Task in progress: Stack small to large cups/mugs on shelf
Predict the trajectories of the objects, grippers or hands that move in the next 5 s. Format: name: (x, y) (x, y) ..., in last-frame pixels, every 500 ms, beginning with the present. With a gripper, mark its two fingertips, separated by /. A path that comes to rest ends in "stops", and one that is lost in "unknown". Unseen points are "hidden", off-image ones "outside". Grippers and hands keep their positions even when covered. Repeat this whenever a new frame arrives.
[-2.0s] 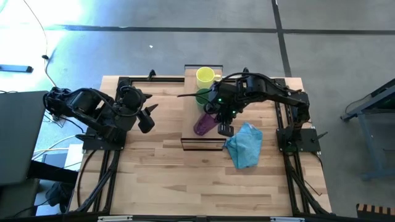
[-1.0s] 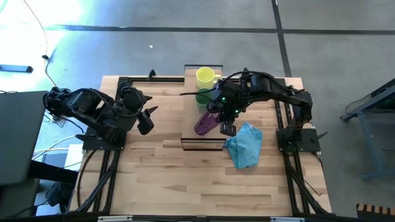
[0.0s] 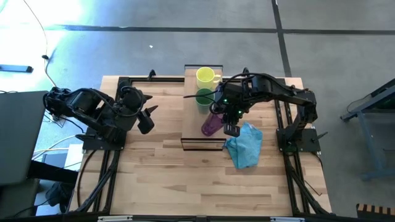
robot's left gripper: (153, 97)/(158, 105) (153, 97)/(158, 105) (153, 97)/(158, 105) (153, 97)/(158, 105) (153, 97)/(159, 105) (153, 97)/(159, 105) (154, 97)/(159, 106) (154, 99)/(159, 107) (161, 105)/(165, 113) stops
robot's right gripper: (222, 123)/(222, 123) (222, 124)/(222, 122) (222, 123)/(222, 122) (222, 123)/(222, 123) (222, 123)/(222, 123) (222, 123)/(222, 123) (222, 124)/(222, 123) (219, 126)/(219, 125) (219, 128)/(218, 126) (214, 127)/(214, 123) (210, 129)/(210, 126)

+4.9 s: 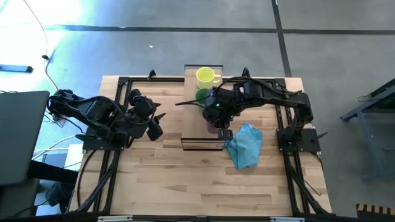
robot's right gripper: (211, 127)/(211, 124) (209, 127)/(208, 124) (207, 126)/(207, 123) (205, 126)/(205, 123) (204, 127)/(204, 124) (205, 128)/(204, 125) (205, 129)/(204, 126) (205, 129)/(204, 126) (205, 130)/(204, 127) (204, 131)/(203, 125) (206, 124)/(205, 119)

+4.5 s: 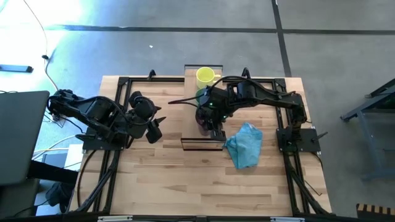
robot's left gripper: (162, 109)/(166, 117) (162, 109)/(166, 117) (166, 109)/(170, 117) (171, 97)/(175, 107) (147, 79)/(150, 91) (128, 81)/(130, 92) (118, 84)/(119, 95) (118, 95)/(116, 107) (140, 96)/(139, 104) (140, 116)/(138, 127) (151, 104)/(150, 115)
robot's right gripper: (204, 131)/(203, 125) (206, 124)/(205, 119) (229, 111)/(227, 105) (283, 89)/(281, 81) (297, 81)/(297, 73) (302, 80)/(303, 72) (296, 88)/(297, 80) (291, 95)/(291, 88) (285, 98)/(284, 92) (288, 113)/(287, 106) (283, 115)/(282, 109)

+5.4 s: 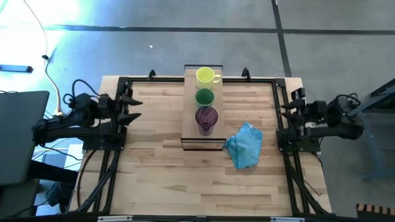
robot's left gripper: (144, 102)/(143, 112) (144, 106)/(143, 116) (135, 109)/(135, 119) (142, 114)/(141, 123) (138, 110)/(138, 119) (139, 110)/(138, 119) (139, 108)/(139, 117) (139, 108)/(139, 117) (141, 109)/(140, 118) (148, 114)/(148, 122) (149, 114)/(148, 122)
robot's right gripper: (282, 113)/(281, 107) (277, 118)/(275, 112) (277, 120)/(276, 114) (276, 121)/(274, 115) (271, 124)/(270, 118) (261, 123)/(260, 118) (253, 126)/(252, 121) (249, 128)/(248, 123) (248, 134)/(247, 130) stops

